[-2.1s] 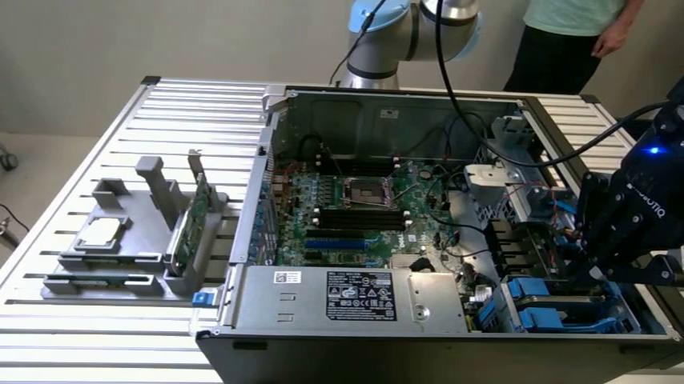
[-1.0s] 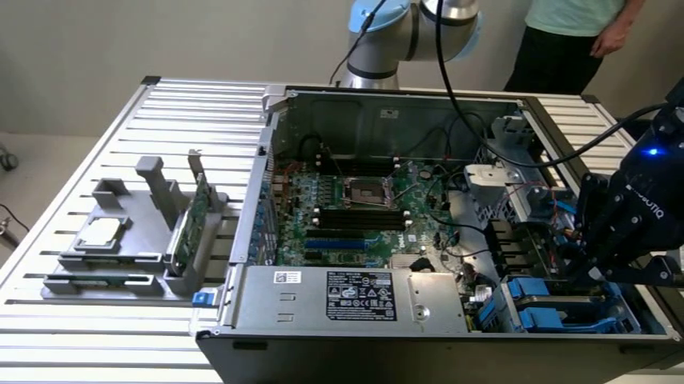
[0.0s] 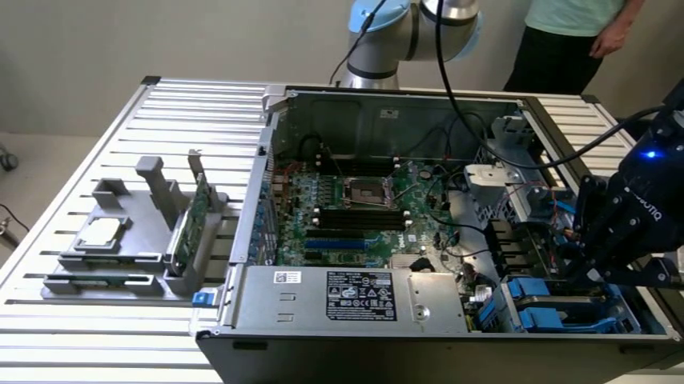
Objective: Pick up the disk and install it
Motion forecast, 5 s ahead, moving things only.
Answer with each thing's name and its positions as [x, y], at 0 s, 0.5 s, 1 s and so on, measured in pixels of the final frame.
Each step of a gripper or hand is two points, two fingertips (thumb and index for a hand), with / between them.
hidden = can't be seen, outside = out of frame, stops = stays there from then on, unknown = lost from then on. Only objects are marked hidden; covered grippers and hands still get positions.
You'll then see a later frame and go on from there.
gripper: [574, 286]/[571, 281] [575, 286]/[572, 281] [575, 287]/[572, 281] [575, 287]/[572, 282] [577, 290]/[571, 279] [584, 284]/[577, 272] [591, 278]/[584, 266] [578, 279]/[571, 266] [557, 279]/[551, 266] [548, 279]/[542, 266] [548, 279]/[542, 266]

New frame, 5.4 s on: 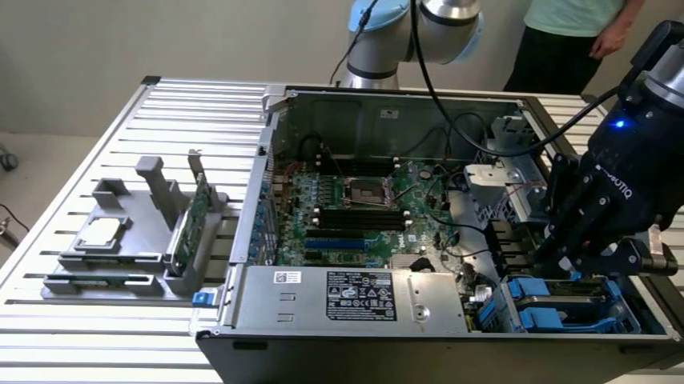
gripper: [548, 279]/[542, 266] [548, 279]/[542, 266] [546, 275]/[540, 262] [546, 267]/[541, 255] [553, 263]/[547, 251] [557, 260]/[551, 248] [563, 258]/[557, 246] [573, 256]/[567, 244] stops

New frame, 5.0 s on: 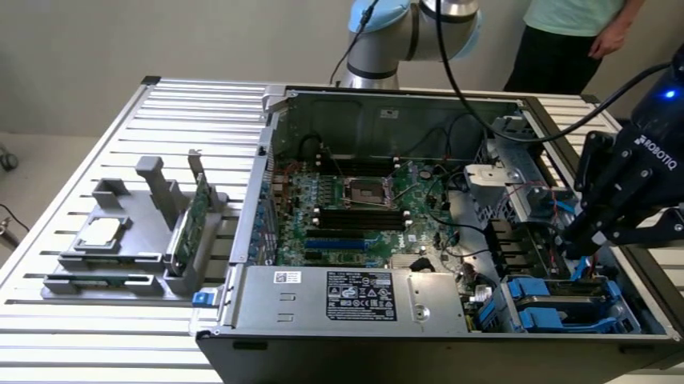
gripper: [577, 257]/[570, 245] [575, 257]/[568, 245] [573, 258]/[566, 246] [570, 256]/[567, 250] [569, 256]/[566, 251] [568, 261]/[565, 255] [566, 265]/[563, 260] [564, 267]/[561, 261] [562, 269]/[559, 263] [566, 271]/[563, 265] [569, 276]/[566, 270]

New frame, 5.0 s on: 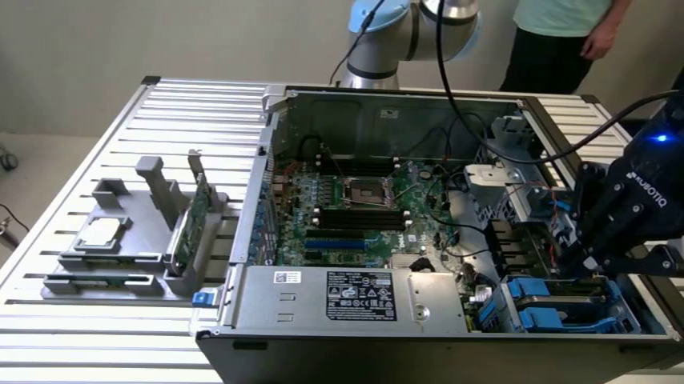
human hand: [580, 55]/[586, 59] [570, 53]/[575, 61] [559, 53]/[564, 64] [547, 53]/[552, 66] [544, 52]/[549, 65] [543, 51]/[548, 64] [542, 50]/[547, 62] [541, 51]/[545, 62] stops

